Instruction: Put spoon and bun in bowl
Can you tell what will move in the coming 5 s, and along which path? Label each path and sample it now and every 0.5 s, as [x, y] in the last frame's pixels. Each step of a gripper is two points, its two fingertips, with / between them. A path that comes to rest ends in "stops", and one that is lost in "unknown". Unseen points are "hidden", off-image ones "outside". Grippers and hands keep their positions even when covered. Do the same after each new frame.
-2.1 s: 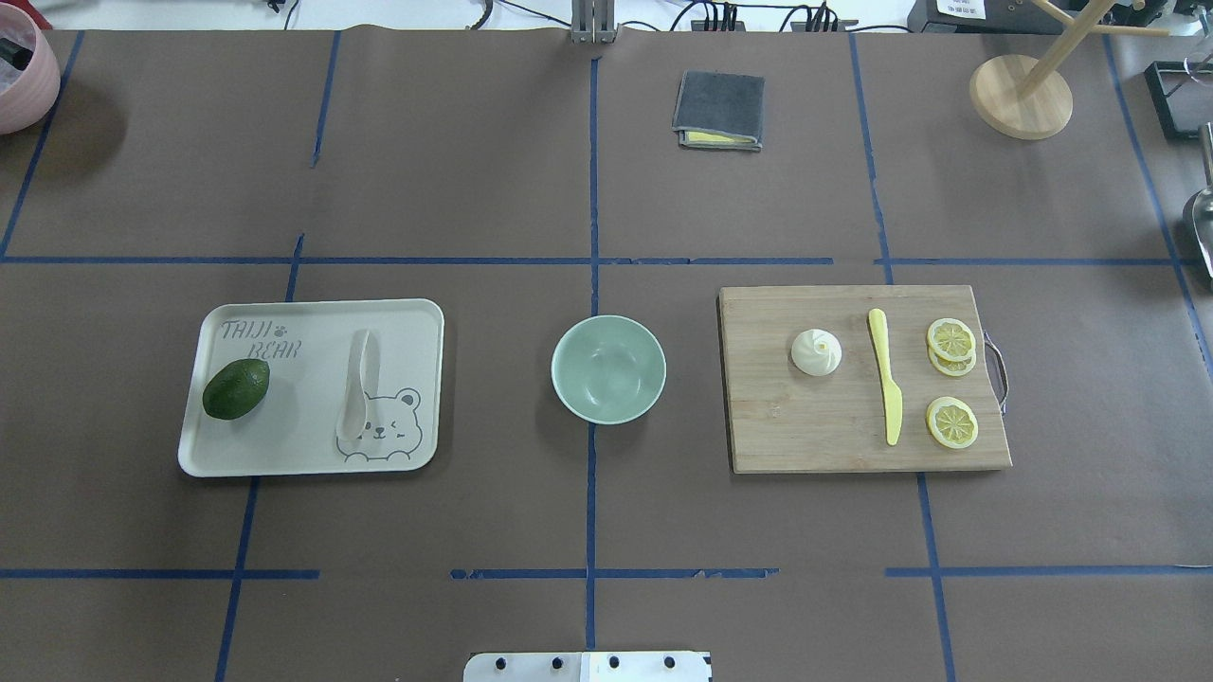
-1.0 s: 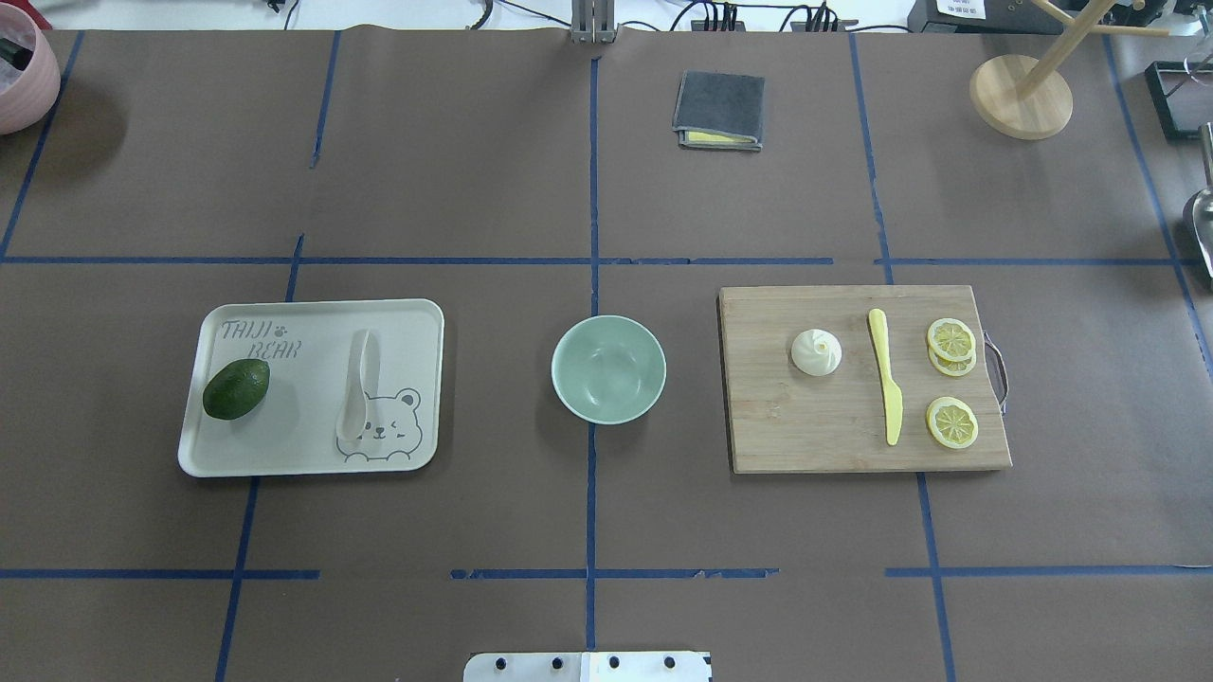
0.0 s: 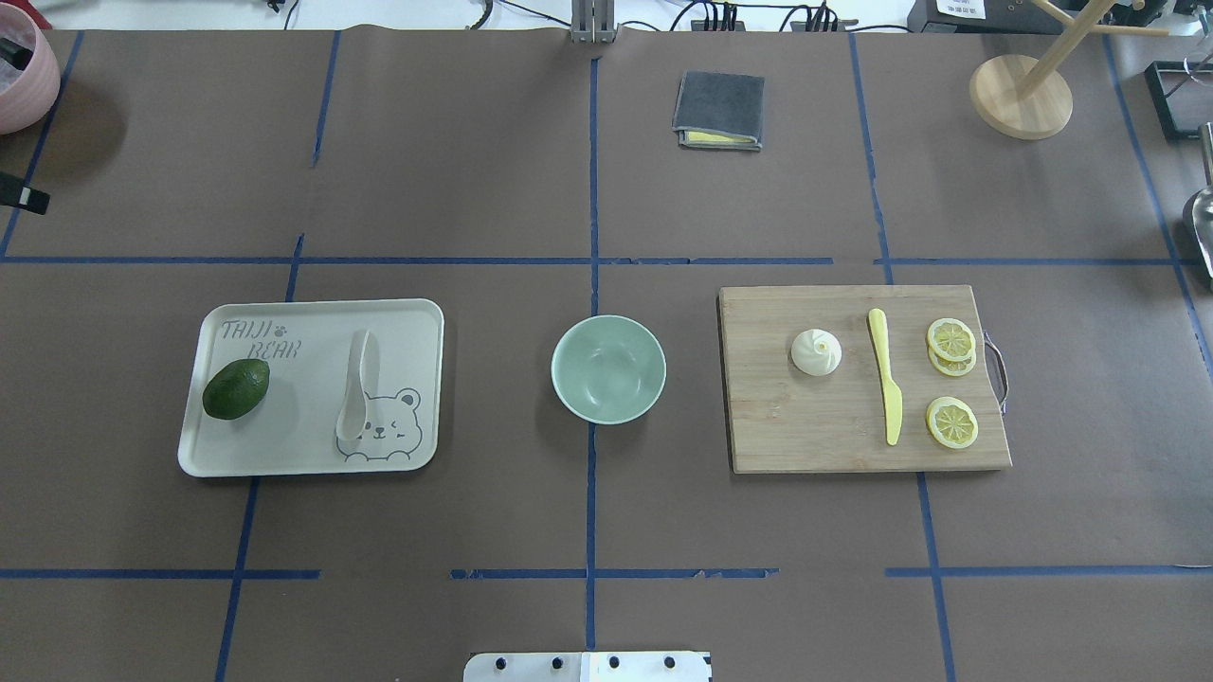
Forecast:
white soup spoon: [356, 386] [356, 386] [356, 386] [356, 386] [356, 386] [356, 386] [356, 386] [356, 386] [359, 385] [377, 375] [395, 366]
robot's left gripper: [19, 204]/[88, 216] [157, 251]/[225, 254] [267, 320]/[334, 316] [314, 350]/[374, 344] [332, 355]/[383, 350] [339, 360]/[380, 357] [340, 362]/[376, 359] [340, 365]/[376, 363] [345, 365]/[375, 363] [356, 363]/[368, 362] [365, 347]/[378, 346]
robot's right gripper: outside outside outside outside outside outside outside outside outside [1087, 173]/[1165, 188] [912, 202]/[991, 217]

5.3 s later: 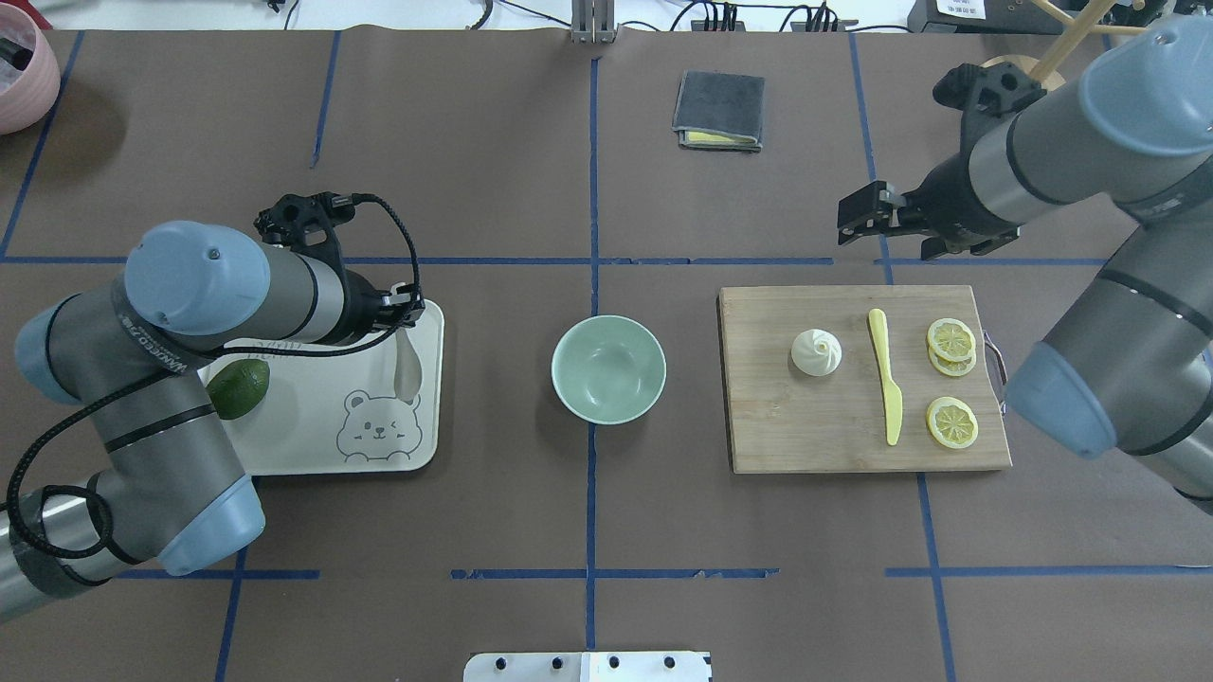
white soup spoon: [406, 360] [488, 331] [541, 326] [576, 327] [591, 335] [608, 344] stops
white steamed bun: [815, 352] [815, 352] [815, 352] [815, 352] [815, 352] [815, 352] [805, 337] [758, 301] [680, 301] [620, 336] [611, 363]
robot's left gripper: [397, 322]/[410, 318] [476, 287]/[488, 280] [536, 283]/[547, 275] [558, 295]/[568, 287] [573, 298]/[583, 291] [586, 310]/[596, 302] [580, 320]/[608, 301] [519, 293]/[586, 263] [404, 235]/[482, 226] [290, 179]/[373, 186] [174, 128]/[260, 146]
robot's right gripper: [843, 237]/[919, 250] [811, 291]/[884, 298] [798, 321]/[869, 326] [790, 343]/[859, 345] [795, 353]/[848, 355] [809, 353]/[819, 354] [801, 338]/[811, 338] [748, 298]/[755, 298] [678, 291]/[686, 291] [607, 341]/[615, 341] [580, 355]/[618, 357]

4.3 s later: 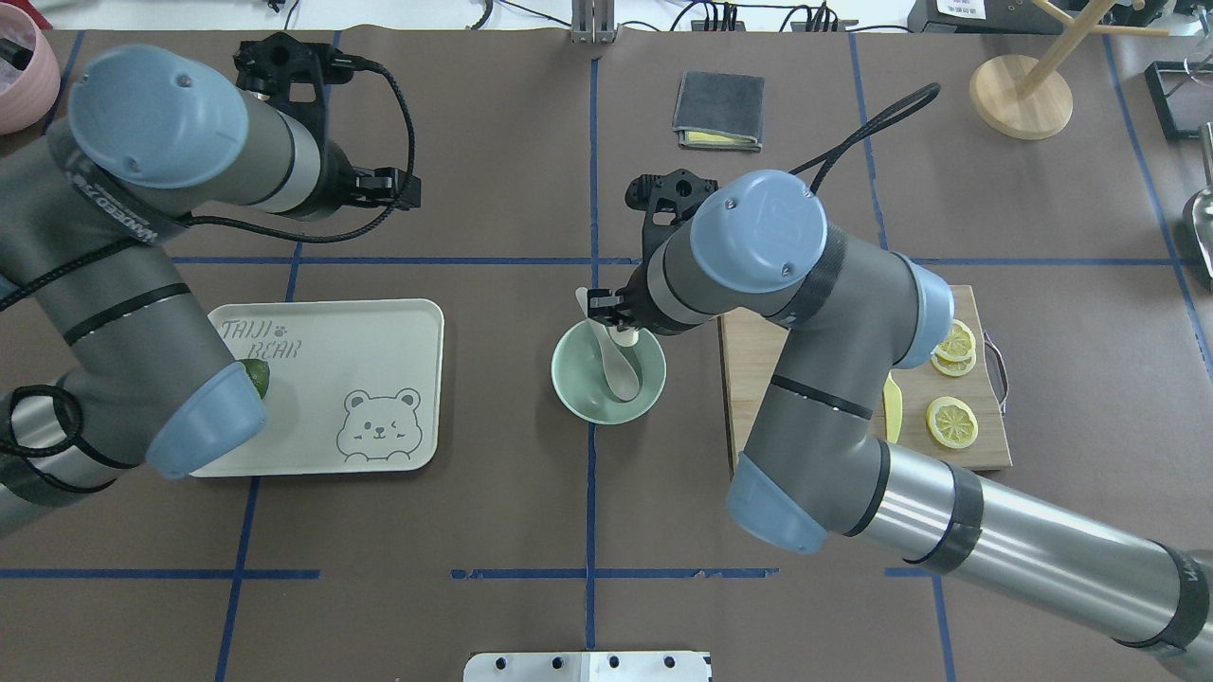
white steamed bun: [624, 326] [612, 356] [615, 373] [620, 381] stops
robot's left gripper: [322, 195]/[404, 198] [220, 145]/[306, 158] [47, 108]/[133, 138] outside outside outside outside outside outside outside outside
robot's right gripper: [622, 323]/[630, 323] [597, 356]/[607, 356] [554, 349]/[624, 354] [550, 346]/[625, 351] [607, 310]/[686, 313] [755, 232]/[837, 226] [949, 186]/[1028, 173] [1166, 222]/outside outside outside outside

